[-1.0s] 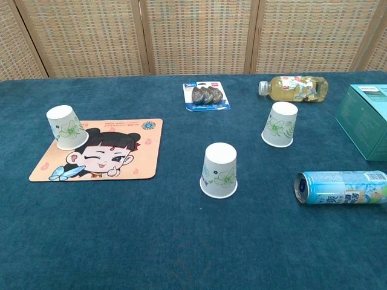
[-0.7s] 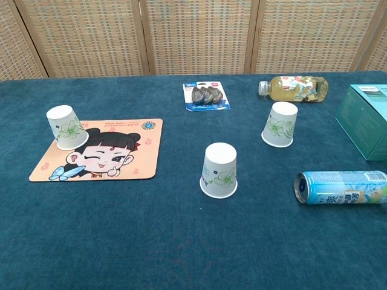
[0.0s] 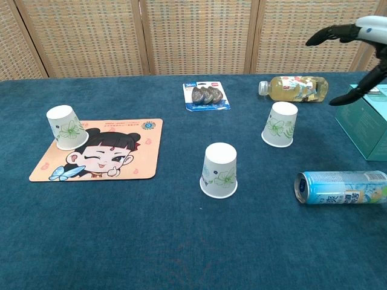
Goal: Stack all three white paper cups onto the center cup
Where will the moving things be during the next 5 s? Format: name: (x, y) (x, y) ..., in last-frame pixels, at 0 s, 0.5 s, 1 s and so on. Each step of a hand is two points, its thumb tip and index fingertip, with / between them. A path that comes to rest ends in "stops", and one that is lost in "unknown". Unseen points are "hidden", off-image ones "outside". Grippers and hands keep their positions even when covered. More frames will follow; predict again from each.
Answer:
white paper cup with flower print: (280, 124) (280, 124) (280, 124) (279, 123) (270, 112) (243, 106) (221, 132) (218, 135) (218, 144) (220, 161) (219, 167)
right robot hand: (330, 103)/(307, 44) (295, 126)/(277, 84) (285, 124)/(271, 94) (282, 120)/(276, 100) (275, 110)/(267, 87) (254, 105)/(238, 75) (230, 133)/(210, 103) (225, 136)/(207, 108) (228, 146)/(199, 109) (252, 152)/(206, 91) (278, 139)/(227, 59)

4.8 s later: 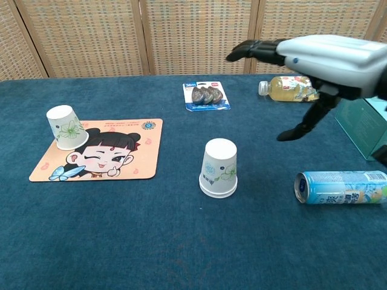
white paper cup with flower print: (67, 127) (67, 127) (67, 127) (67, 127) (68, 127) (68, 121) (100, 108) (154, 112) (202, 126) (215, 136) (219, 154)
left robot hand: outside outside outside (36, 129)/(56, 82) (60, 128)/(73, 99) (65, 122)/(72, 99) (92, 109)/(104, 82) (145, 114)/(162, 83) (193, 130)/(213, 98) (207, 133)/(234, 94) (195, 123)/(235, 61)

